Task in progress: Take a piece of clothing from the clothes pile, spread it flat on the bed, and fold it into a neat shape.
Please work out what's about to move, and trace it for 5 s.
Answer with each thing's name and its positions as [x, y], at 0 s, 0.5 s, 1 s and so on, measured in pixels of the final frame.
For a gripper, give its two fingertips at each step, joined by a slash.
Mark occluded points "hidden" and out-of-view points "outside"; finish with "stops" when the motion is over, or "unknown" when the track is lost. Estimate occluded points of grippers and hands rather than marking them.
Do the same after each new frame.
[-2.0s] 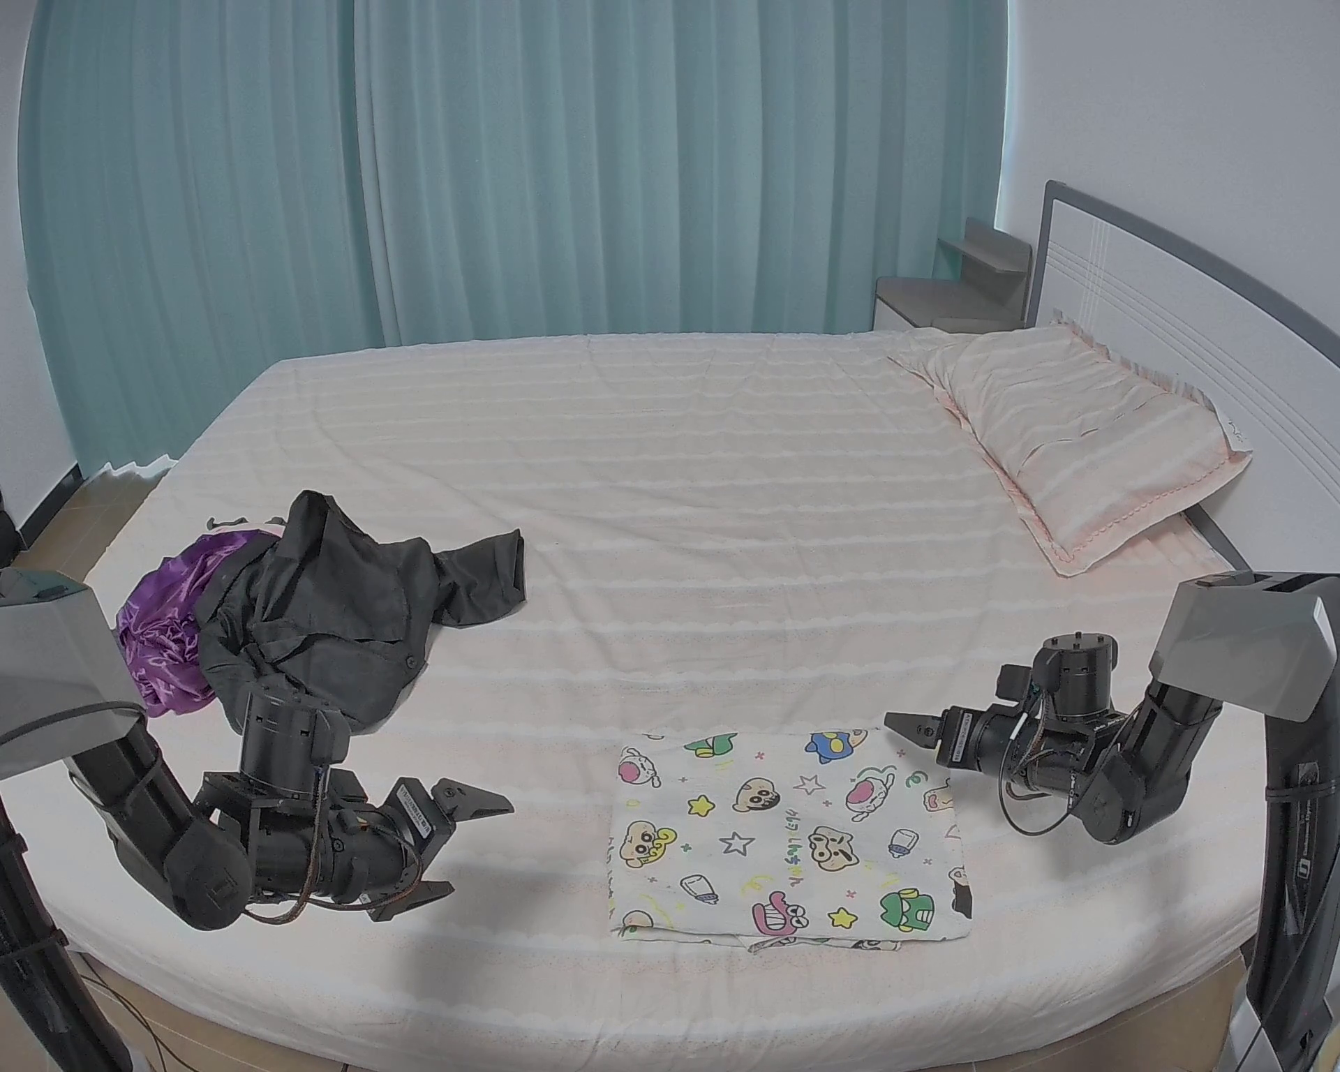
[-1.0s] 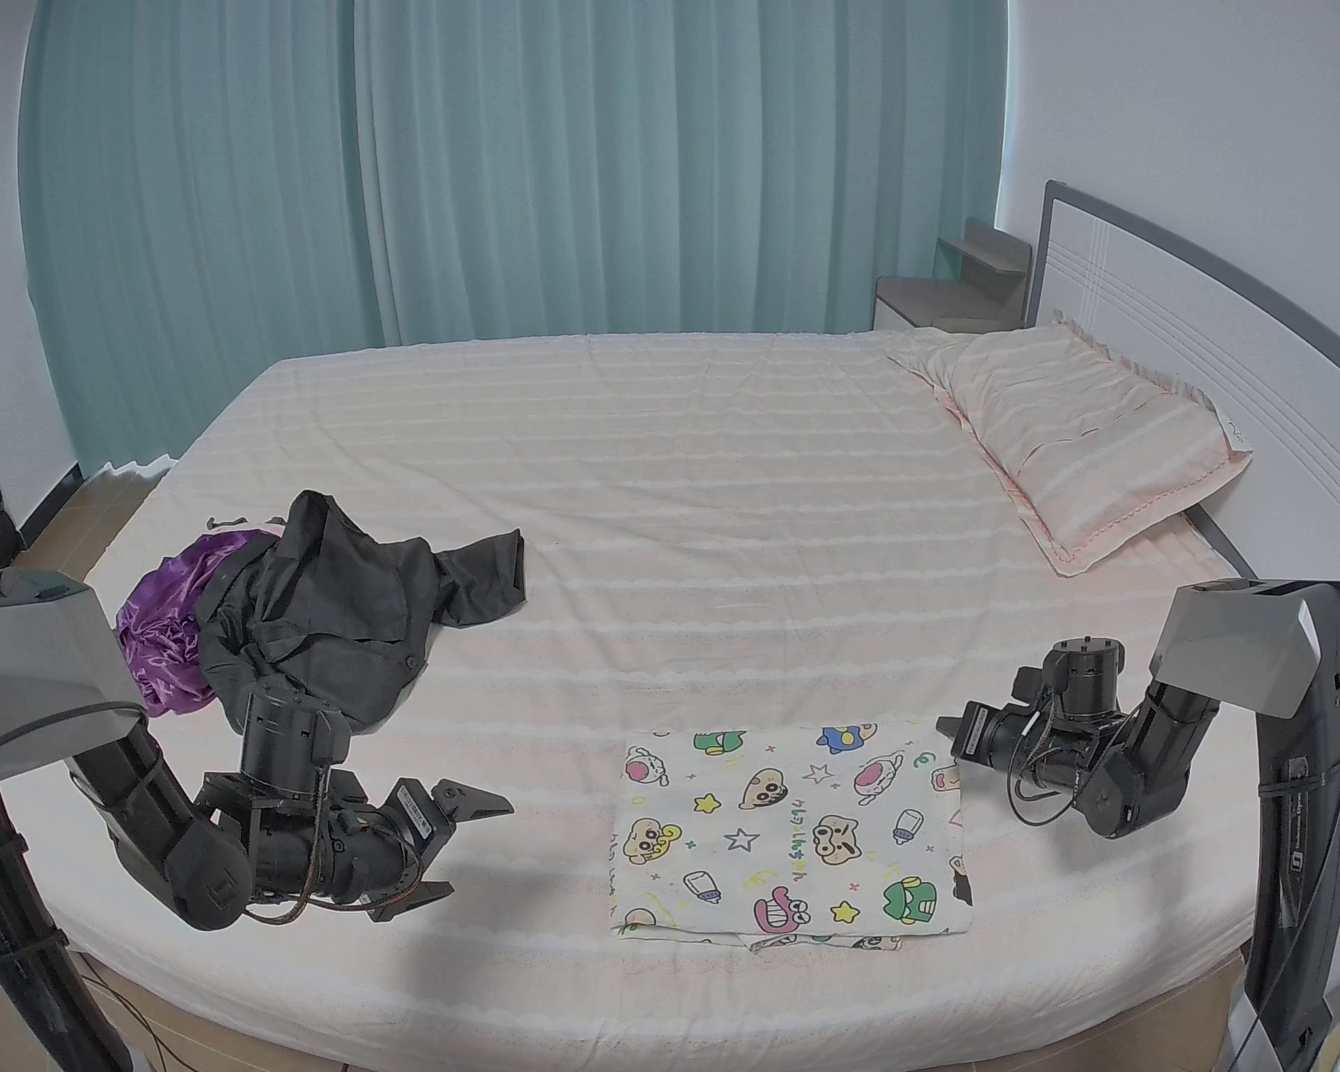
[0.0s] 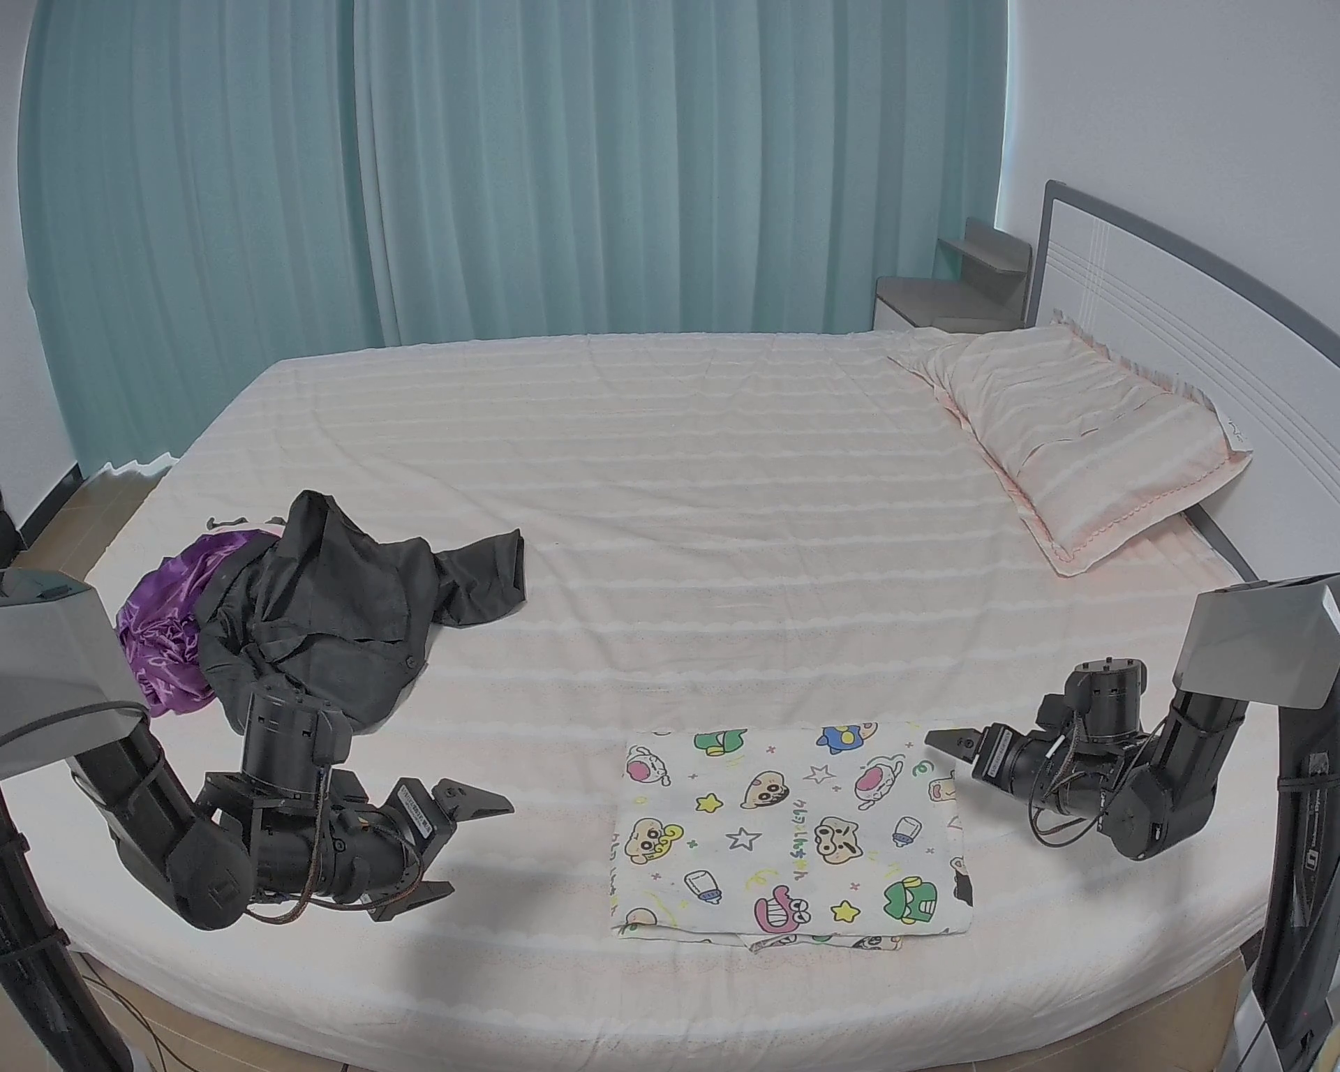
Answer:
white cartoon-print garment: [791, 833] [796, 865] [762, 875] [729, 888] [729, 890] [729, 892] [729, 894] [729, 894] [727, 887] stops
robot's left gripper: [452, 884]/[509, 808] [452, 874]/[507, 799] [458, 889]/[518, 817] [475, 894]/[556, 847] [520, 883]/[610, 853] [545, 870]/[636, 846] [589, 867]/[595, 865] [583, 868]/[589, 865] [583, 867]/[588, 864] [576, 857]/[582, 854] [571, 858]/[576, 855]
robot's right gripper: [930, 738]/[987, 769] [924, 741]/[981, 770] [922, 786]/[983, 801] [866, 841]/[930, 842] [835, 863]/[901, 859] [818, 883]/[886, 874] [842, 882]/[846, 881] [844, 883]/[848, 882] [844, 881]/[849, 880] [842, 869]/[847, 868] [842, 866]/[846, 866]

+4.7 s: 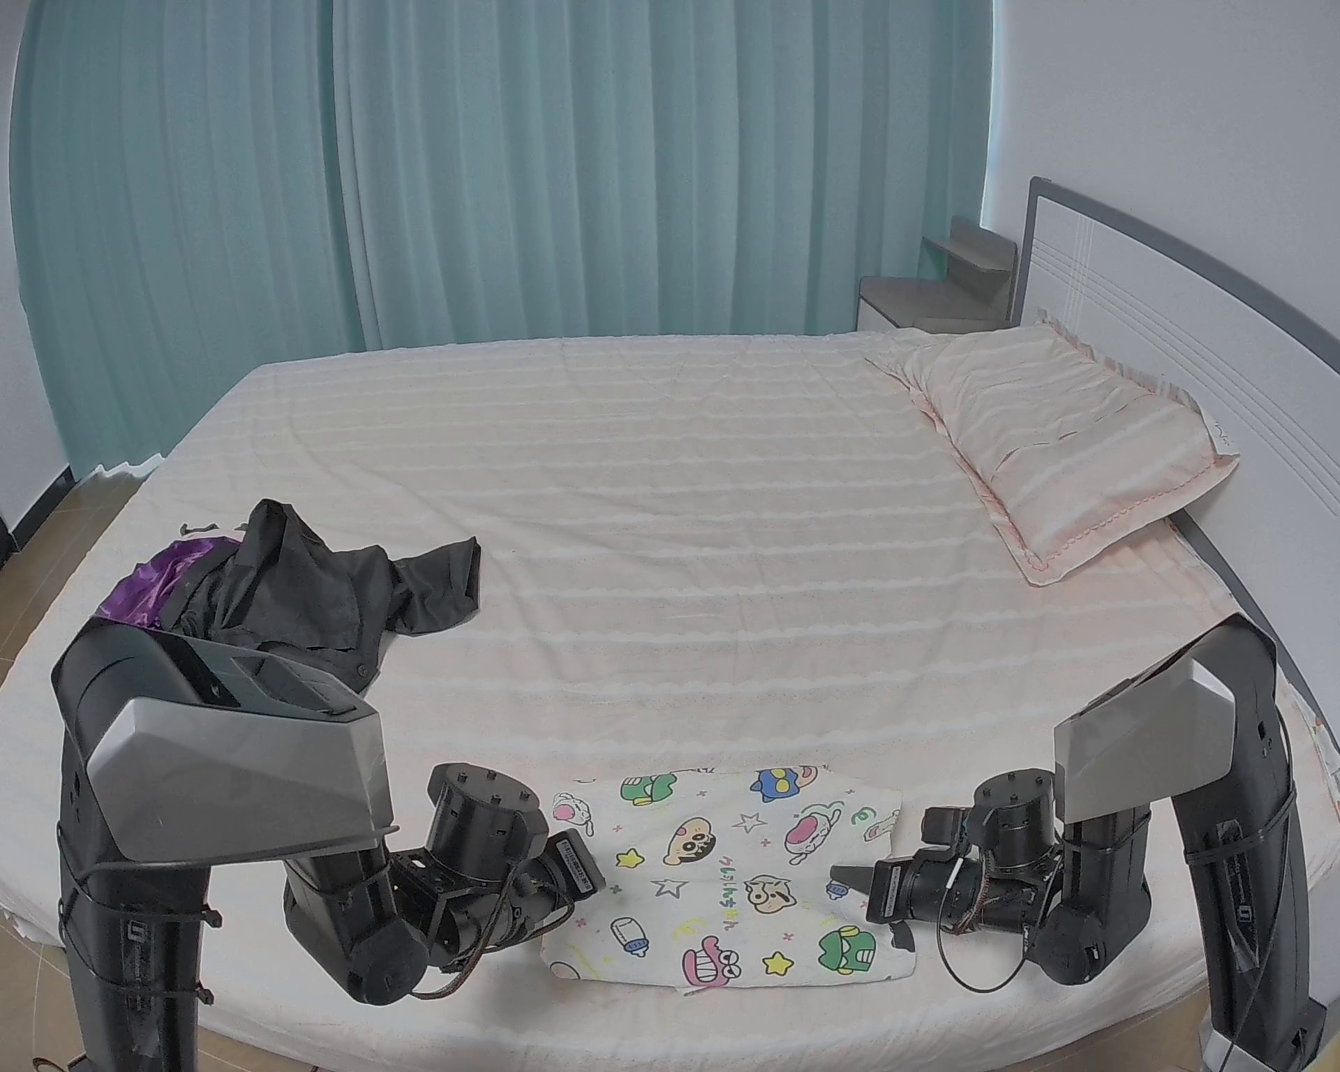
robot's left gripper: [573, 856]/[579, 854] [570, 858]/[576, 855] [570, 858]/[576, 855] [570, 858]/[576, 855] [566, 865]/[576, 860] [531, 867]/[607, 818] [526, 847]/[594, 789] stops
robot's right gripper: [842, 866]/[846, 866] [842, 865]/[847, 865] [842, 864]/[846, 863] [847, 858]/[851, 857] [846, 861]/[870, 860] [866, 885]/[929, 873] [887, 964]/[926, 938] [923, 963]/[925, 961] [925, 982]/[930, 978] [891, 946]/[947, 907] [850, 781]/[912, 791]

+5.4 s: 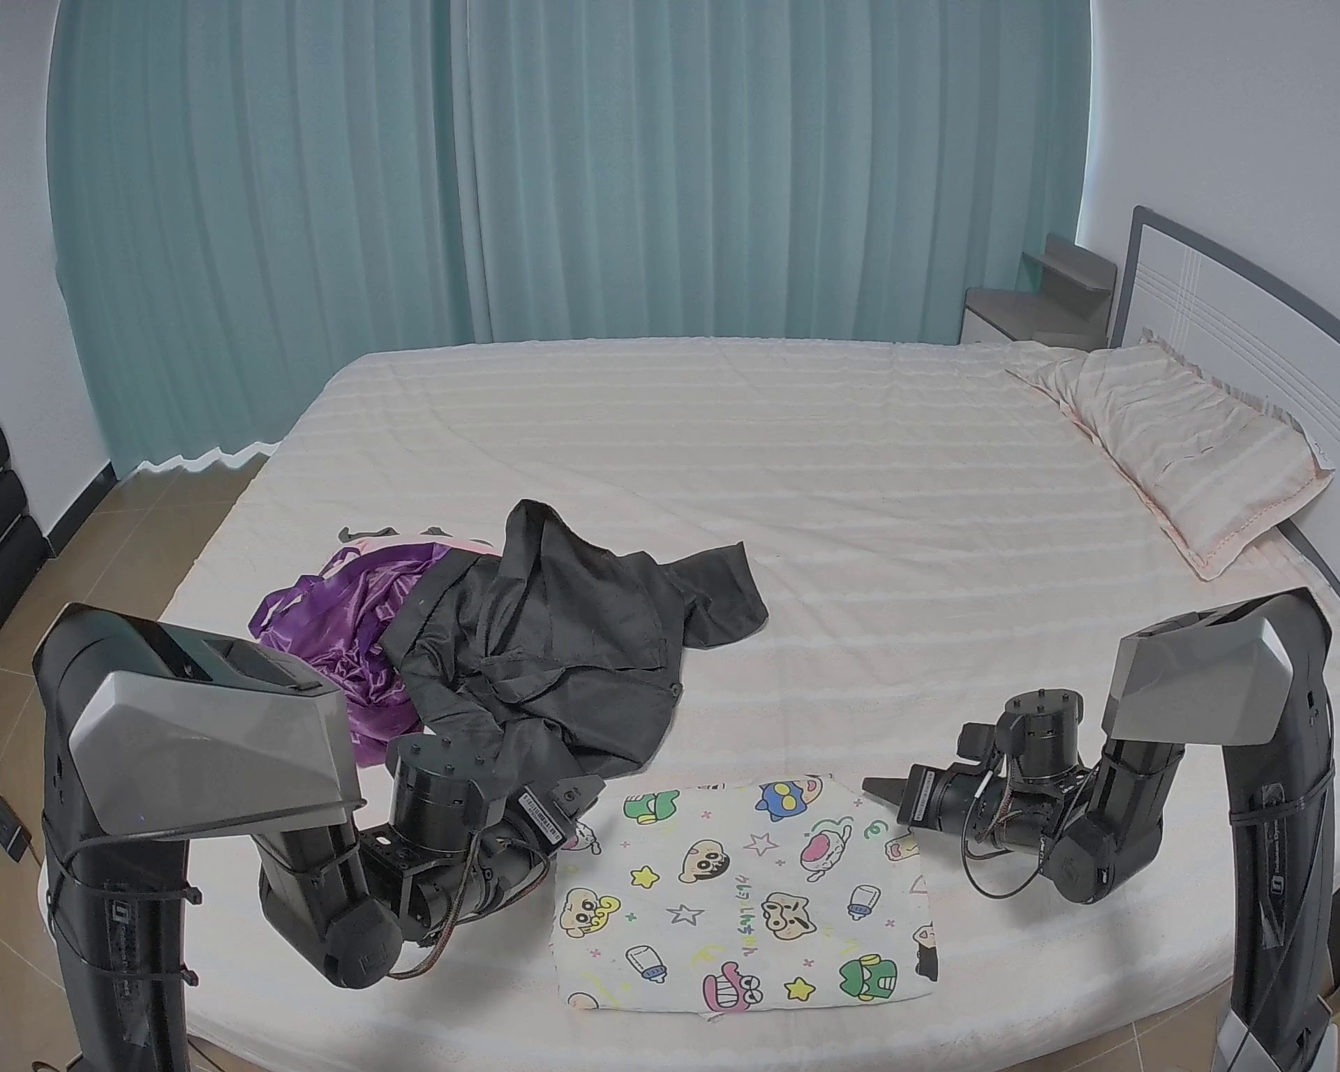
robot's left gripper: [529, 841]/[597, 783] [529, 841]/[597, 783] [529, 841]/[597, 783] [483, 785]/[548, 722] [317, 632]/[390, 566] [99, 614]/[168, 560] outside/[58, 728] outside/[21, 832] outside/[77, 891] [63, 891]/[158, 944] [67, 894]/[162, 948]
robot's right gripper: [867, 781]/[886, 785] [893, 765]/[895, 766] [876, 759]/[919, 772] [929, 665]/[988, 694] [1052, 602]/[1111, 628] [1194, 645]/[1244, 652] [1233, 852]/[1296, 806] [1276, 908]/outside [1287, 906]/outside [1263, 904]/[1333, 851] [1257, 908]/[1333, 852]

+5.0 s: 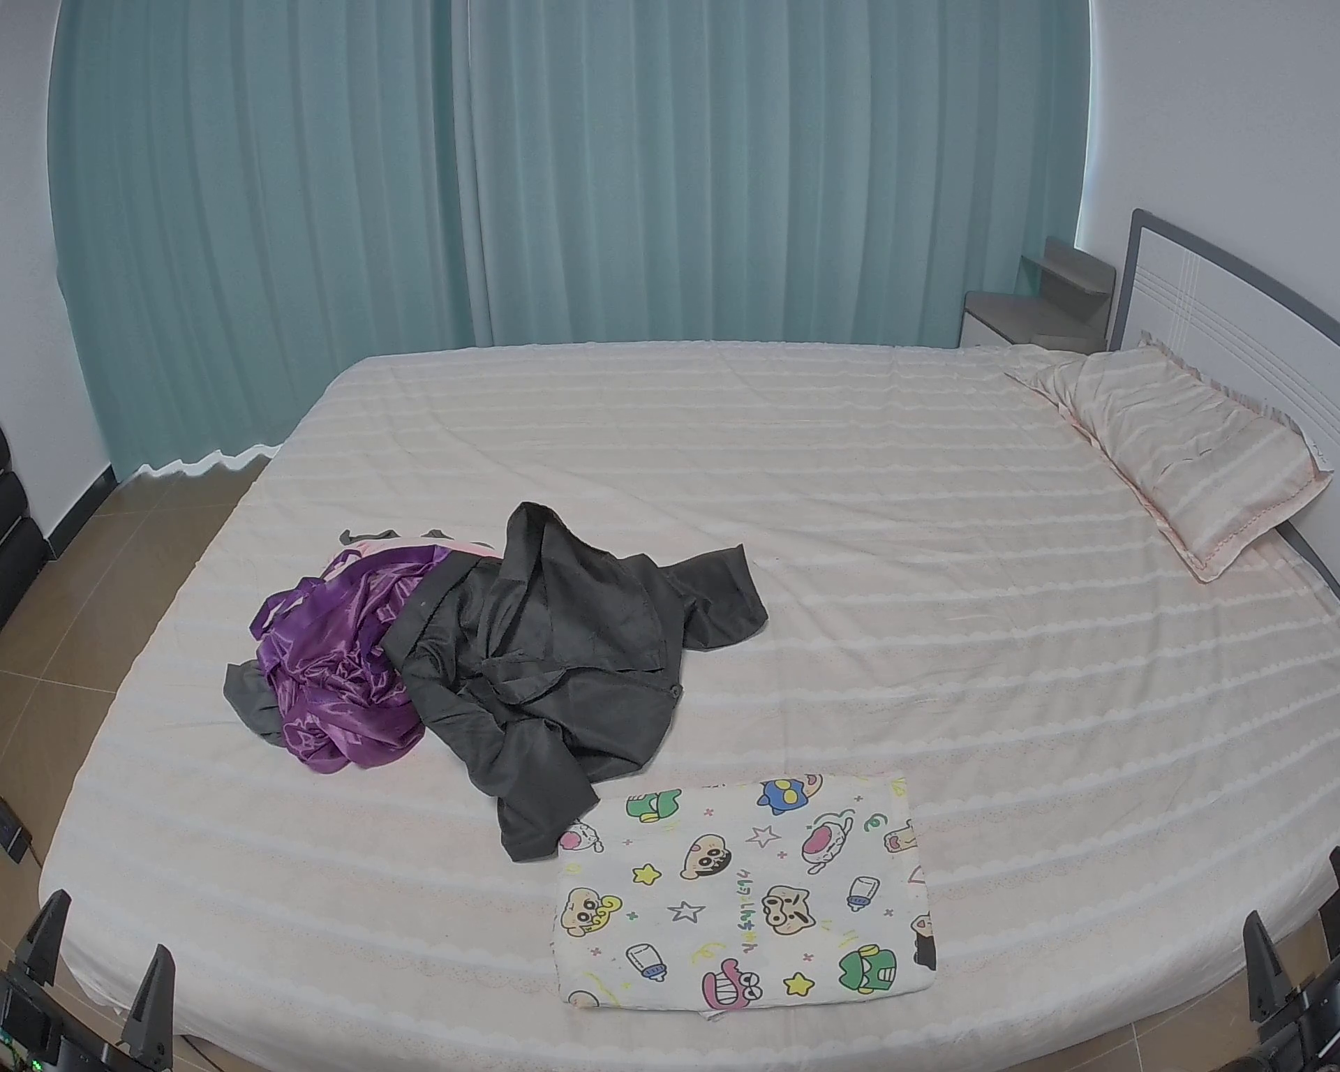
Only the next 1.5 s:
robot's right gripper: [1254, 911]/[1334, 850] [1280, 882]/outside [1255, 906]/[1327, 857] [1260, 902]/[1330, 853]

